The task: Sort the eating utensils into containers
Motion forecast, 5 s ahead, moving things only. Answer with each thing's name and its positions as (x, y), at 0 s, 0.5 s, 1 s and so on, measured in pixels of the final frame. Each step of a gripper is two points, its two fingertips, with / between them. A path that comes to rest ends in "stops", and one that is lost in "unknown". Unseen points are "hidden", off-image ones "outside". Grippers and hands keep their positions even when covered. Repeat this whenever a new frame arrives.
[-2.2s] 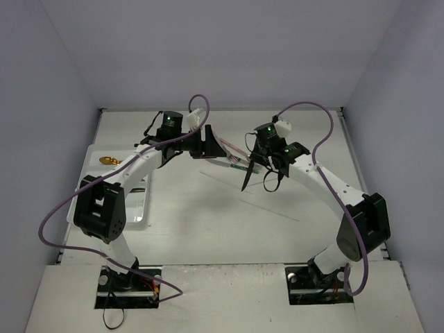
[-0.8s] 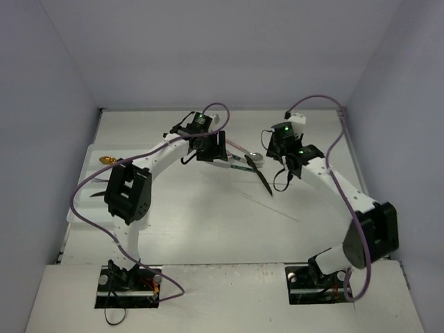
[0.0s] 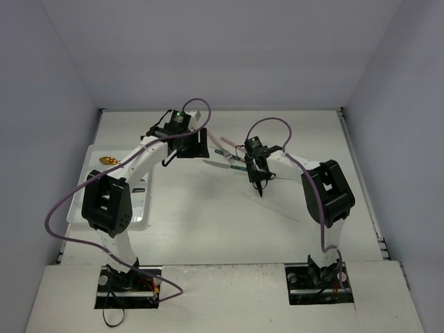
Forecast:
black knife: (255, 174) (247, 177) (237, 174) (229, 168) (214, 166) (170, 174) (127, 187) (121, 191) stops
robot's left gripper: (194, 156)/(208, 156) (203, 153)/(216, 151) (215, 167)/(227, 162) (224, 161)/(232, 154) (225, 161)/(226, 160) (182, 154)/(184, 155) (151, 189)/(151, 192) (135, 193)/(135, 195) (130, 192)/(130, 194) (129, 191)/(128, 197) (129, 142)/(133, 153)
robot's right gripper: (255, 180)/(260, 179) (246, 183)/(250, 182) (236, 180)/(240, 179) (226, 173)/(230, 172) (214, 172)/(233, 168) (214, 159)/(238, 153) (228, 163)/(253, 158) (228, 163)/(253, 159) (229, 165)/(253, 162) (230, 166)/(254, 162) (243, 155)/(257, 154)

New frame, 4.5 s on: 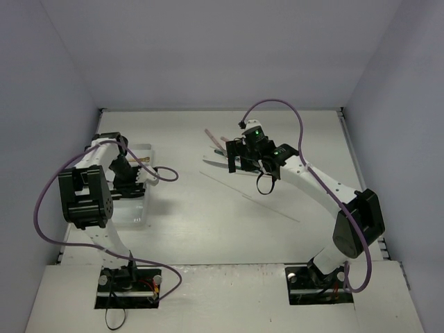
pink-handled spoon: (243, 148) (243, 148) (243, 148) (243, 147) (243, 142) (247, 143) (215, 147) (201, 148) (197, 148) (183, 156) (142, 157)
robot's left gripper: (129, 192)/(128, 197) (128, 145)/(132, 157) (146, 150)/(154, 160) (146, 152)/(155, 162) (147, 152)/(155, 162) (146, 139)/(161, 147) (165, 140)/(177, 129) (179, 134)/(189, 122) (187, 132)/(191, 126) (187, 138)/(189, 137) (151, 136)/(153, 138)
robot's right gripper: (229, 166)/(254, 162) (242, 156)/(257, 155) (241, 152)/(256, 148) (241, 149)/(255, 145) (241, 148)/(244, 147) (246, 151)/(249, 150) (214, 141)/(216, 140) (199, 150)/(201, 149) (192, 149)/(195, 148) (180, 152)/(199, 144) (201, 151)/(222, 145)

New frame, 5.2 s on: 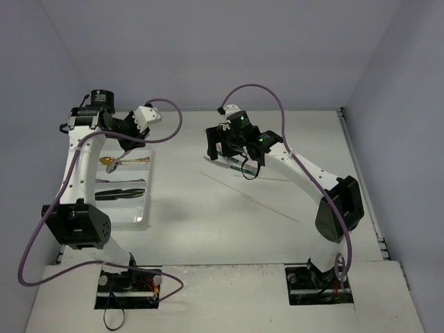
robot's left gripper: (144, 143)/(145, 145) (143, 147)/(143, 149) (142, 155)/(141, 158) (138, 140)/(137, 150) (134, 114)/(145, 125) (128, 146)/(132, 153) (131, 155)/(130, 162) (131, 156)/(129, 162) (131, 155)/(129, 161) (130, 158)/(130, 160) (123, 159)/(122, 161)
robot's right gripper: (208, 153)/(229, 147) (211, 155)/(231, 150) (214, 155)/(234, 151) (217, 153)/(238, 149) (220, 153)/(234, 150) (220, 156)/(234, 154) (223, 154)/(238, 152) stops

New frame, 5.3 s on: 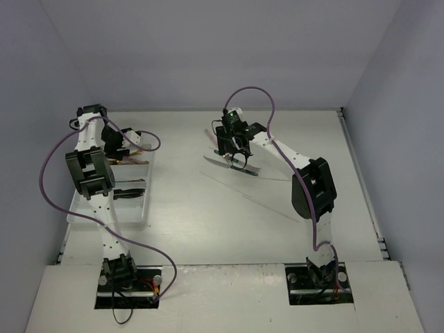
pink-handled fork: (220, 147) (220, 147) (220, 147) (219, 145) (218, 141) (211, 136) (192, 142) (186, 145) (182, 147) (151, 148) (126, 153)
robot's left gripper: (125, 148)/(123, 160) (130, 110)/(137, 124) (114, 103)/(133, 104) (107, 116)/(130, 113) (111, 128)/(133, 123) (149, 130)/(165, 122) (167, 128)/(177, 118) (179, 131)/(184, 124) (181, 130)/(182, 129) (145, 127)/(147, 127) (131, 151)/(132, 153)
robot's right gripper: (224, 151)/(239, 149) (221, 144)/(234, 142) (217, 143)/(229, 142) (216, 144)/(227, 143) (222, 147)/(224, 147) (205, 131)/(208, 131) (184, 141)/(186, 141) (182, 141)/(184, 140) (176, 143)/(187, 139) (186, 139)/(208, 133) (212, 143)/(234, 139)

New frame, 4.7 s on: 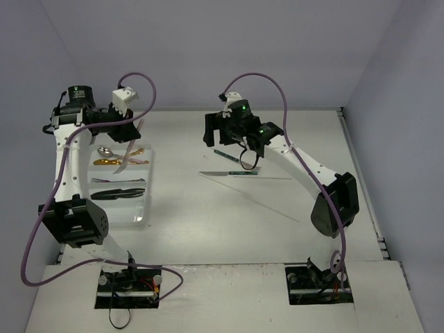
pink-handled fork: (131, 147) (121, 159) (123, 172) stops
green-handled fork: (237, 160) (237, 160) (237, 160) (237, 160) (237, 160) (237, 161) (236, 161) (235, 161) (230, 164) (219, 153) (195, 139)
white chopstick: (263, 178) (263, 178) (263, 178) (263, 178) (263, 178) (263, 178) (263, 178) (260, 175) (241, 155) stops
robot's left gripper: (139, 135)/(141, 136) (131, 157)/(131, 159) (133, 172)/(133, 174) (133, 174)/(131, 180) (131, 147)/(133, 160) (135, 141)/(141, 158) (136, 141)/(142, 158) (137, 141)/(142, 158) (139, 142)/(145, 158) (144, 128)/(157, 132) (156, 126)/(168, 114)
robot's right gripper: (203, 139)/(226, 135) (214, 145)/(236, 142) (216, 147)/(239, 144) (220, 146)/(242, 143) (225, 149)/(238, 146) (226, 162)/(238, 157) (230, 161)/(235, 159) (229, 162)/(234, 160) (227, 164)/(229, 163) (214, 146)/(217, 145) (189, 137)/(192, 136)

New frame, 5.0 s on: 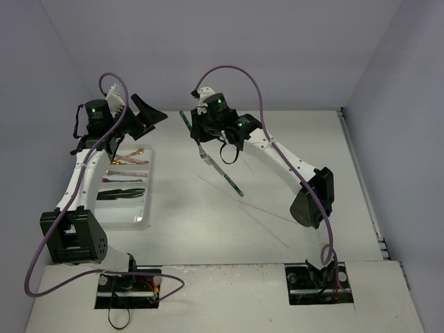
green-handled fork: (196, 138) (183, 148) (179, 149) (149, 149) (119, 150) (118, 161) (118, 170) (118, 174) (118, 176) stops
robot's left gripper: (155, 126)/(167, 115) (163, 128)/(173, 117) (178, 130)/(179, 129) (151, 123)/(152, 123) (132, 143)/(133, 145) (133, 161)/(133, 163) (130, 171)/(130, 173) (128, 172)/(127, 175) (126, 145)/(124, 155) (131, 113)/(144, 131) (128, 120)/(148, 129)
robot's right gripper: (191, 136)/(194, 135) (177, 144)/(180, 142) (173, 143)/(176, 142) (171, 149)/(192, 141) (193, 149)/(215, 142) (197, 147)/(218, 142) (200, 148)/(221, 143) (201, 148)/(222, 143) (219, 157)/(234, 153) (231, 180)/(240, 176) (228, 183)/(235, 179)

